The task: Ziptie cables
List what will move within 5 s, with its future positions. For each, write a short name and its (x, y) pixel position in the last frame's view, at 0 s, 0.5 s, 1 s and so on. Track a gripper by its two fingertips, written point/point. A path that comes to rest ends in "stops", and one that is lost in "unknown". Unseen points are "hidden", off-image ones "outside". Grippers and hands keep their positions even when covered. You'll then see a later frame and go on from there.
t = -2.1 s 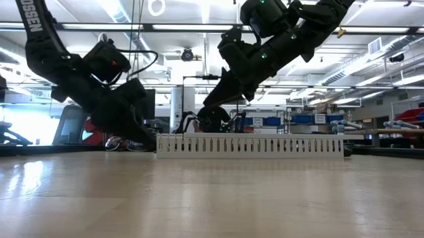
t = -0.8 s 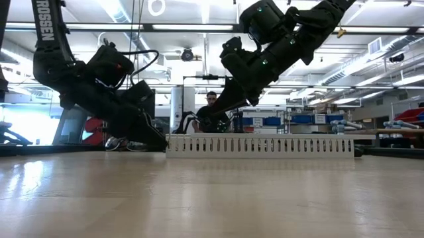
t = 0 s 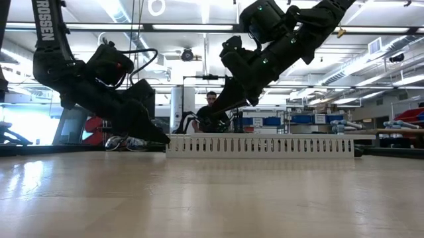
robot's left gripper: (169, 142)/(170, 142) (179, 148)/(180, 148) (186, 151)/(187, 151) stops
robot's right gripper: (210, 112)/(210, 112) (210, 112)/(210, 112) (210, 112)/(210, 112) (218, 121)/(218, 121) (190, 145)/(190, 145) (210, 130)/(210, 130) (182, 136)/(182, 136) (223, 128)/(223, 128) (188, 128)/(188, 128) (217, 134)/(217, 134) (198, 112)/(198, 112)

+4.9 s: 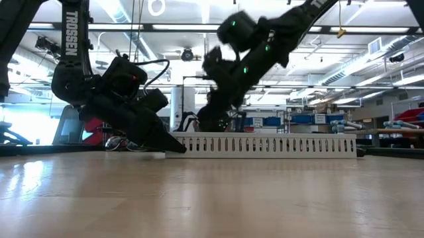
robot's left gripper: (185, 153)/(185, 153) (185, 153)/(186, 151) (185, 152)/(188, 151) (182, 143)/(182, 138) (163, 99)/(159, 92) (146, 81)/(140, 69) (139, 80)/(134, 67) (121, 79)/(117, 67) (120, 78)/(117, 66) (120, 77)/(118, 66) (121, 65)/(118, 51)
robot's right gripper: (199, 123)/(199, 123) (200, 99)/(200, 99) (203, 102)/(203, 102) (217, 114)/(217, 114) (244, 102)/(244, 102) (287, 108)/(287, 108) (308, 104)/(308, 104) (325, 99)/(325, 99) (322, 79)/(322, 79) (321, 85)/(321, 85) (321, 84)/(321, 84)

